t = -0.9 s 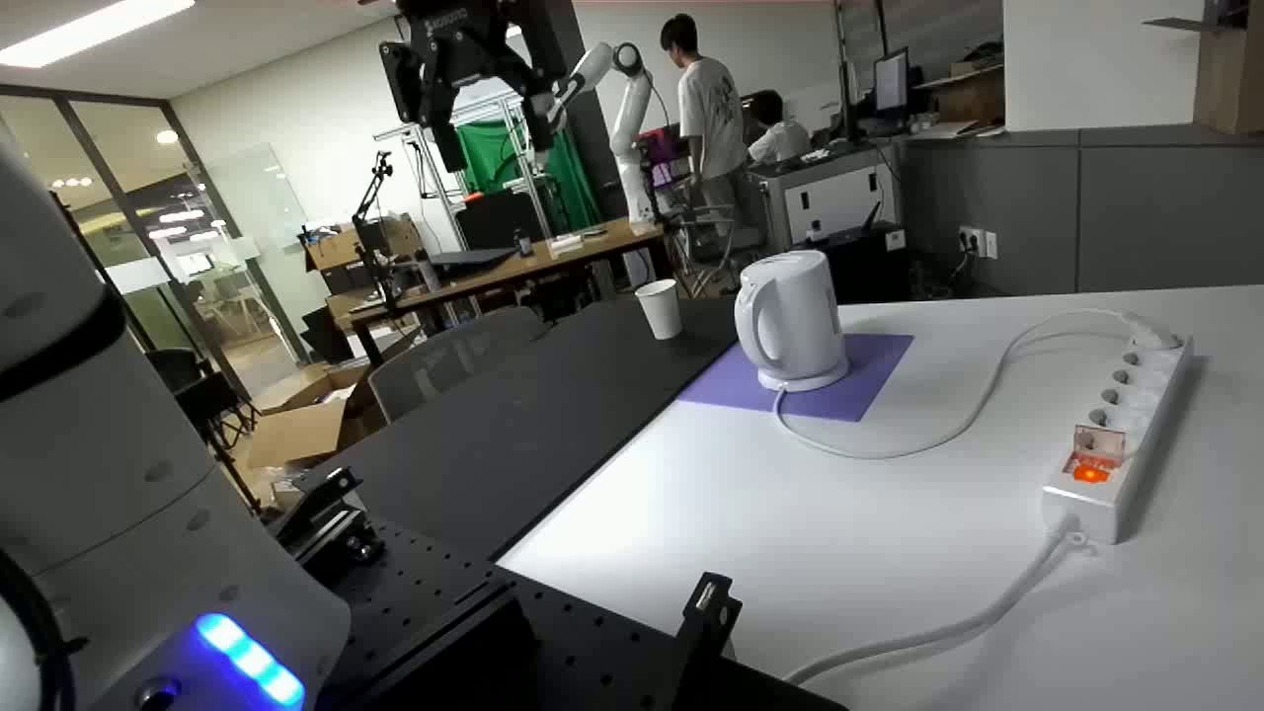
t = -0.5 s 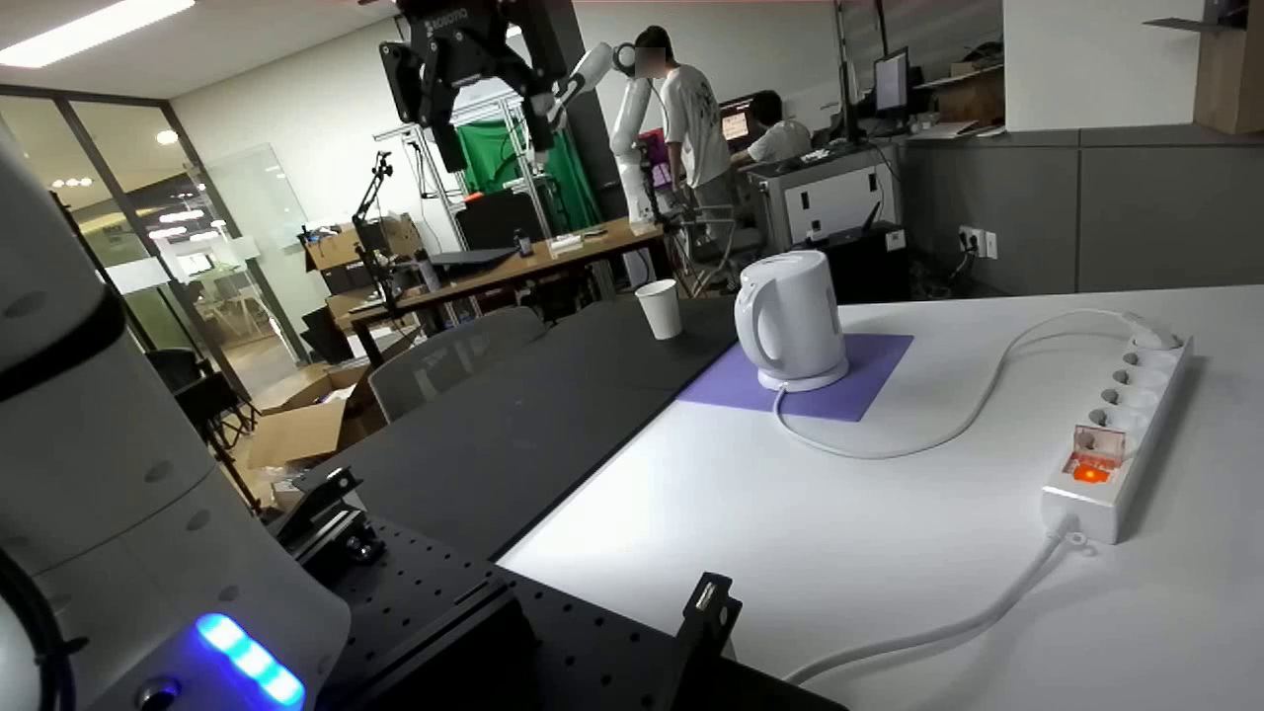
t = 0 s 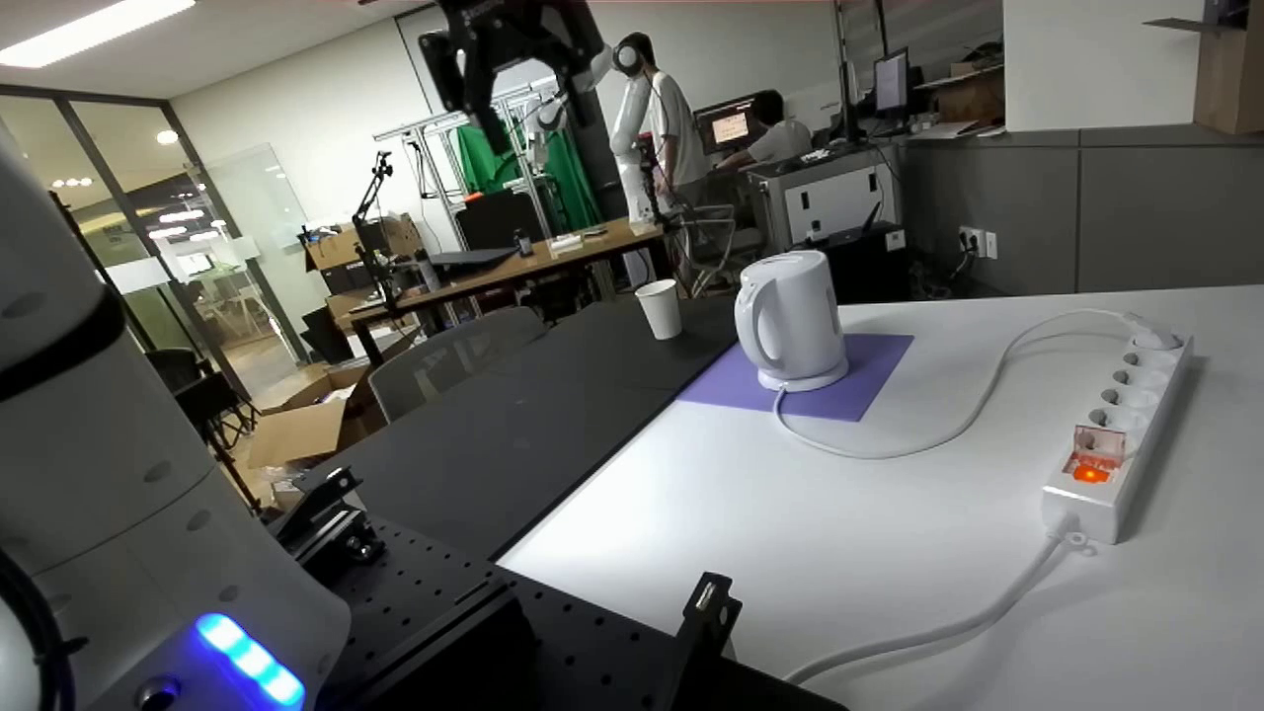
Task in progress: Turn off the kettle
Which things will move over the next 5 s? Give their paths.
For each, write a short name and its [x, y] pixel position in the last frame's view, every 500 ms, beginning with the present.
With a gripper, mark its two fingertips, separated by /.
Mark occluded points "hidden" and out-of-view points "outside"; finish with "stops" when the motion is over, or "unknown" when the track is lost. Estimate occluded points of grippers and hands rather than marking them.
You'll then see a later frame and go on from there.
gripper: [588, 124]/[509, 150] [718, 133]/[666, 154] [741, 167]/[730, 169] [747, 188]/[747, 188] [746, 191]/[745, 191] [744, 235]/[743, 235] [747, 277]/[747, 277] [741, 295]/[740, 295] [742, 297]/[741, 297] [743, 302]/[742, 302] [733, 273]/[732, 273]

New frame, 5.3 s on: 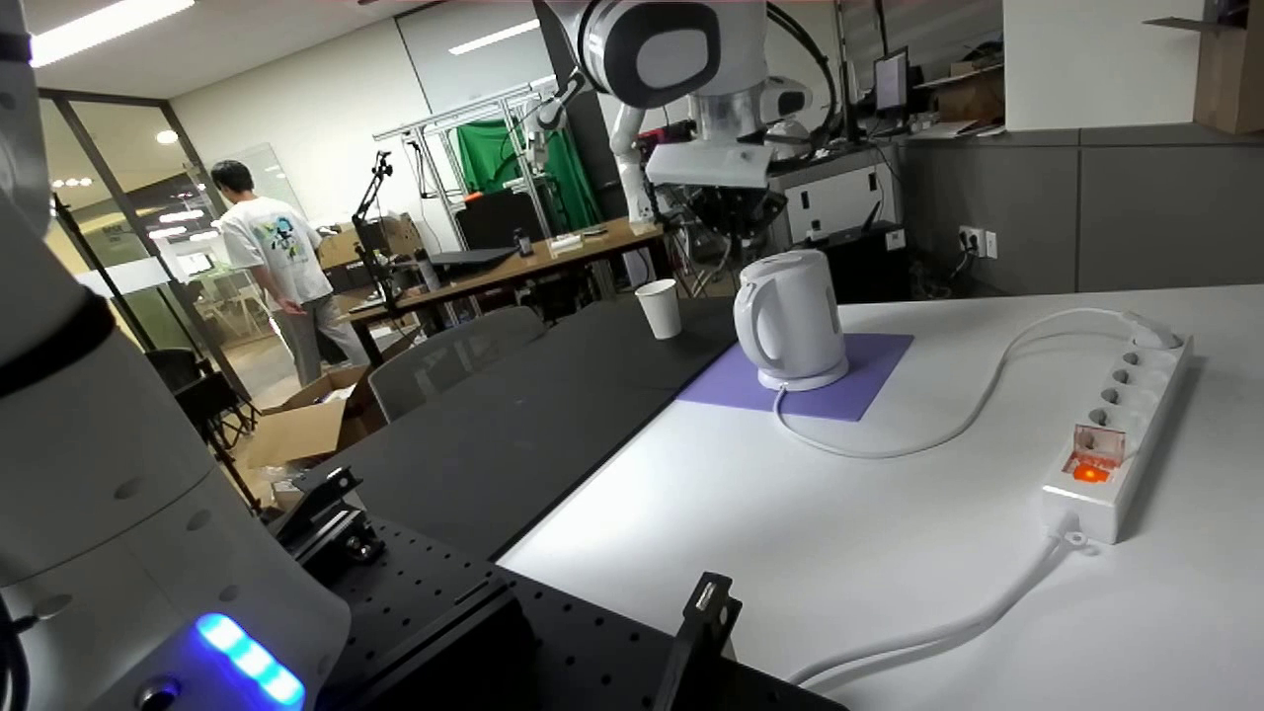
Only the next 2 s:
gripper: [740, 259]/[739, 259] [781, 221]/[780, 221] [786, 217]/[786, 217] [767, 206]/[766, 206] [773, 202]/[755, 204]

